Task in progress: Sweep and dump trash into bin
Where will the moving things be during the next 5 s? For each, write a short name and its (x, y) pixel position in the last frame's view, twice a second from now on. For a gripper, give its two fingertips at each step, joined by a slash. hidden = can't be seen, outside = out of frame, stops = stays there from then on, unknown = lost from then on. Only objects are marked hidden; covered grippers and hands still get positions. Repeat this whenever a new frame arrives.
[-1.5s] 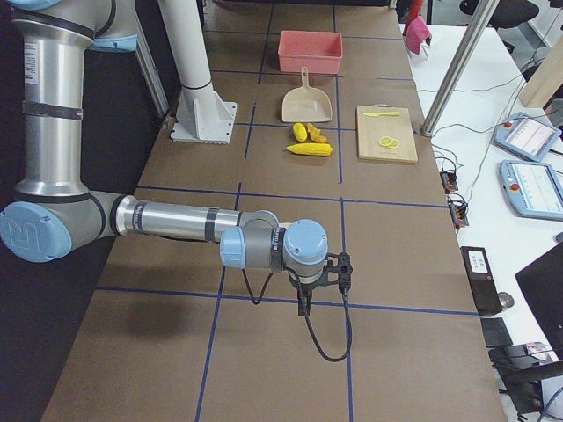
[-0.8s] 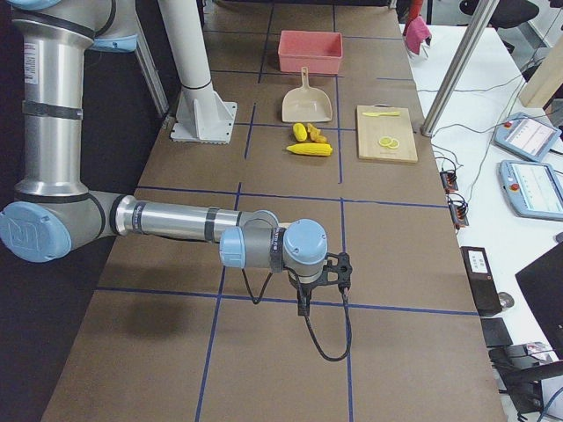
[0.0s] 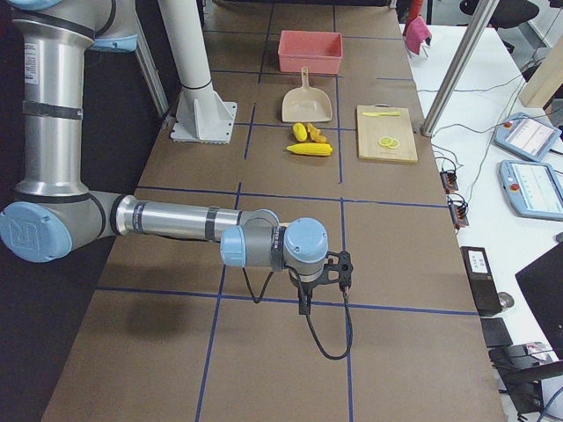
beige hand brush with black bristles: hidden hidden hidden (282, 229) (282, 229) (282, 229) (283, 229) (286, 227) (290, 221) (295, 215) (301, 204)
robot's left gripper: outside outside outside/(324, 3) (333, 6)/(325, 13) (333, 9)/(324, 16) (332, 13)/(322, 20) (332, 14)/(322, 20) (332, 14)/(322, 20) (332, 14)/(321, 20) (333, 16)/(322, 21) (332, 30)/(318, 34)
robot's right gripper: (306, 273)/(305, 305) (311, 262)/(312, 294) (323, 236)/(328, 266) (320, 212)/(320, 239) (306, 203)/(304, 229) (289, 204)/(286, 227) (272, 209)/(269, 231) (265, 215)/(262, 236) (263, 222)/(262, 233) (267, 219)/(266, 225) (276, 200)/(275, 207)

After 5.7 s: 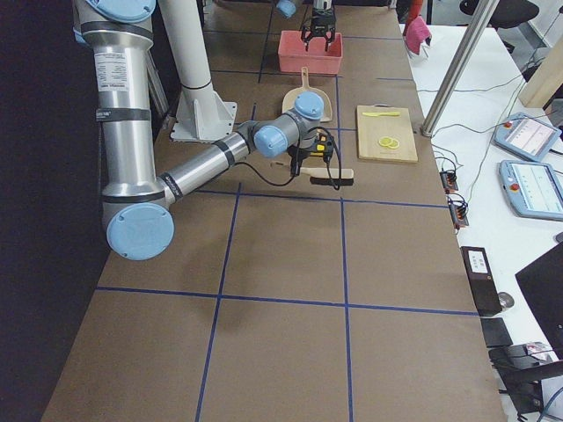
beige hand brush with black bristles: (317, 173) (318, 166) (319, 158) (320, 152) (320, 151) (320, 151) (320, 151) (318, 152) (310, 157) (302, 161) (298, 162)
robot's left gripper: (325, 52)/(308, 52) (324, 69)/(306, 70) (323, 77)/(305, 77) (317, 83)/(299, 82) (317, 83)/(299, 83) (316, 82)/(299, 83) (311, 83)/(304, 83) (311, 80)/(304, 81) (307, 78)/(301, 78) (307, 81)/(300, 81) (304, 83)/(298, 84)
robot's right gripper: (294, 169)/(293, 175) (299, 152)/(298, 158) (299, 149)/(298, 154) (299, 148)/(298, 153) (299, 147)/(298, 153) (298, 147)/(298, 153) (298, 147)/(298, 152) (297, 148)/(296, 153) (289, 152)/(289, 157) (281, 156)/(280, 161) (278, 161)/(278, 165)

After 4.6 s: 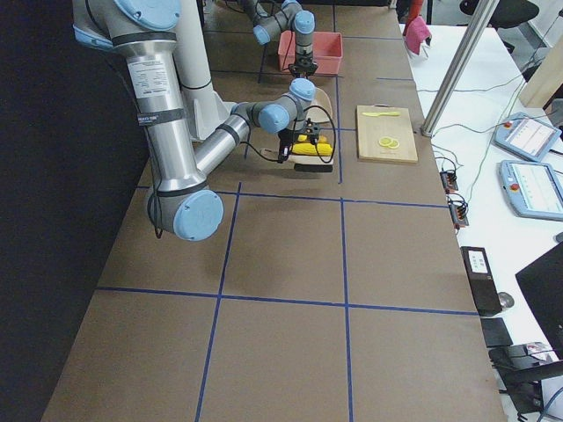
beige hand brush with black bristles: (301, 162) (298, 162) (297, 148) (296, 133) (296, 120) (300, 115) (311, 113) (322, 113) (322, 133) (322, 154) (322, 175)
beige dustpan: (306, 100) (305, 103) (306, 105) (306, 108) (307, 110) (308, 109) (309, 102) (311, 94) (316, 64) (321, 33) (325, 2)
yellow corn cob: (310, 149) (310, 149) (309, 138) (308, 126) (307, 118) (306, 116) (308, 108) (309, 100) (314, 68) (319, 35) (325, 3)
yellow toy potato: (299, 132) (299, 132) (297, 124) (294, 116) (294, 110) (295, 110) hidden hidden hidden hidden (311, 2)
tan ginger root: (316, 134) (316, 134) (314, 125) (312, 115) (313, 109) (316, 108) hidden hidden hidden hidden hidden
robot's left gripper: (306, 81)/(300, 82) (304, 83)/(297, 84) (302, 85)/(296, 85) (302, 88)/(296, 88) (305, 92)/(299, 93) (306, 94)/(300, 95) (303, 97)/(297, 98) (307, 86)/(301, 86) (316, 48)/(310, 49) (313, 14)/(307, 15) outside
robot's right gripper: (279, 158)/(279, 163) (278, 160)/(278, 164) (282, 147)/(282, 151) (281, 129)/(281, 133) (276, 117)/(276, 121) (281, 111)/(281, 116) (292, 105)/(292, 110) (301, 111)/(301, 116) (310, 125)/(309, 131) (307, 151)/(307, 157) (297, 175)/(298, 181)

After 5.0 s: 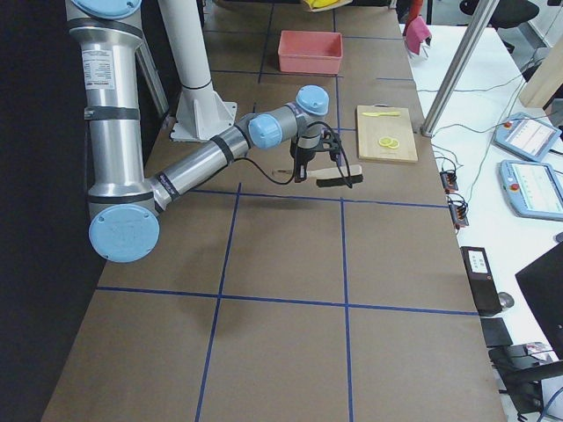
beige hand brush with black bristles: (322, 175) (318, 185) (314, 195) (307, 207) (297, 223) (290, 235) (287, 240) (285, 239) (285, 237) (284, 234) (284, 232)
beige dustpan: (325, 2) (324, 6) (323, 9) (322, 11) stops
yellow corn cob: (325, 3) (324, 6) (324, 10) (324, 23) (325, 46) (325, 57) stops
yellow toy potato: (311, 2) (310, 7) (310, 12) (309, 22) (308, 35) hidden hidden hidden hidden hidden hidden
tan ginger root: hidden hidden hidden (315, 10) (314, 22) (318, 41) (322, 55) hidden hidden hidden hidden
robot's right gripper: (297, 175)/(298, 181) (293, 186)/(293, 192) (288, 194)/(288, 200) (284, 205)/(284, 212) (275, 221)/(274, 227) (267, 227)/(266, 234) (265, 232)/(263, 239) (263, 231)/(261, 238) (260, 230)/(259, 236) (260, 227)/(257, 239) (267, 217)/(263, 239)

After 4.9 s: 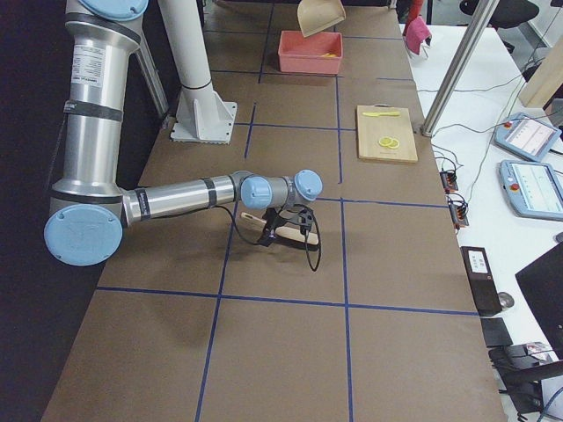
beige dustpan: (321, 14) (327, 15) (328, 23) (321, 49) (314, 71) (307, 91) (305, 97) stops
robot's left gripper: outside outside outside/(315, 0) (318, 28)/(311, 29) (316, 59)/(309, 59) (313, 75)/(306, 74) (311, 80)/(304, 79) (310, 81)/(303, 81) (313, 80)/(299, 79) (320, 70)/(302, 72) (337, 26)/(323, 36)
robot's right gripper: (264, 219)/(260, 241) (288, 206)/(286, 229) (315, 199)/(312, 223) (322, 193)/(319, 218) (325, 190)/(323, 216) stops

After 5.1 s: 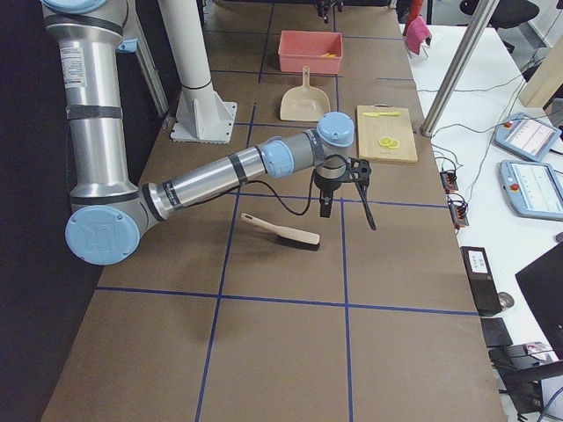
robot's left gripper: (340, 12)/(328, 23) outside/(327, 8) outside outside outside outside/(320, 0) outside/(319, 1) outside/(317, 4) stops
robot's right gripper: (325, 190)/(324, 215) (326, 186)/(325, 212) (326, 185)/(325, 210) (326, 184)/(326, 209) (326, 183)/(326, 209) (326, 186)/(325, 211) (325, 188)/(324, 213) (324, 188)/(324, 213) (325, 193)/(323, 219) (309, 243)/(309, 272) (298, 274)/(297, 306)

